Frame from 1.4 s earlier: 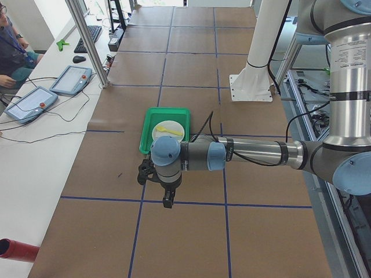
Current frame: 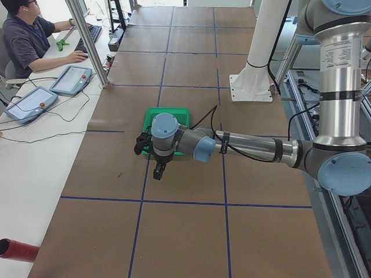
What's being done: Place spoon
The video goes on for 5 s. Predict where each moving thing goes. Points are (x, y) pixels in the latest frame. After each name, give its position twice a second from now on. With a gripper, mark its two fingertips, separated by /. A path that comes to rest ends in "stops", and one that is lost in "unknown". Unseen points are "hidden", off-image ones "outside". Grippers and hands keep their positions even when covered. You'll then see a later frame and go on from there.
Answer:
yellow spoon: hidden hidden hidden (168, 131) (168, 131) (168, 131) (168, 131) (168, 131) (169, 130) (168, 121) (167, 113)
robot gripper: (157, 180)/(158, 177) (158, 164)/(158, 162) (159, 148)/(159, 146) (160, 135)/(161, 133) (163, 134)/(164, 132) (165, 134)/(166, 132) (166, 134)/(167, 132) (168, 133)/(169, 131) (168, 132)/(169, 130) (169, 123)/(169, 121) (169, 115)/(169, 112)

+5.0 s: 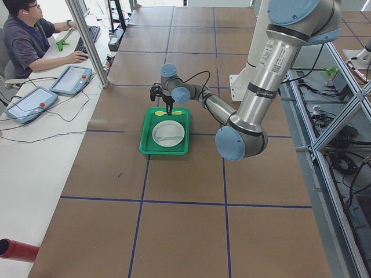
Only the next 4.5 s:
robot gripper: (169, 115)/(169, 112) (170, 116)/(170, 114) (170, 117)/(170, 115) (169, 116)/(169, 113) (166, 115)/(167, 113) (162, 122)/(162, 120) (150, 162)/(151, 159) (156, 182)/(156, 179) (161, 202)/(162, 199) (164, 213)/(165, 210)

